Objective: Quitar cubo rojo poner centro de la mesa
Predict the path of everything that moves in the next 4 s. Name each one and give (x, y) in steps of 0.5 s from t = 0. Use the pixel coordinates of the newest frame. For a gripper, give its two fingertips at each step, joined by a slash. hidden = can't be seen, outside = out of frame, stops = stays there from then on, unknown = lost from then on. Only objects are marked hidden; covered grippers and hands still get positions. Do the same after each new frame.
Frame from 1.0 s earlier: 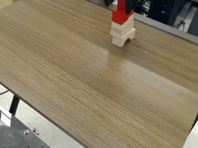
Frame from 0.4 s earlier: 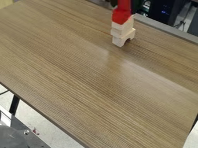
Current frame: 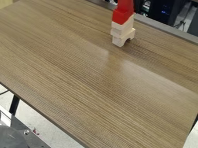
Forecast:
small red cube: (125, 3) (126, 3) (127, 0) hidden hidden hidden (83, 20) stops
black robot gripper: (117, 4)/(137, 12) (119, 6)/(132, 10) (119, 2)/(132, 6) outside outside outside (76, 23)/(87, 28) (77, 15)/(91, 20) (78, 11)/(93, 16)

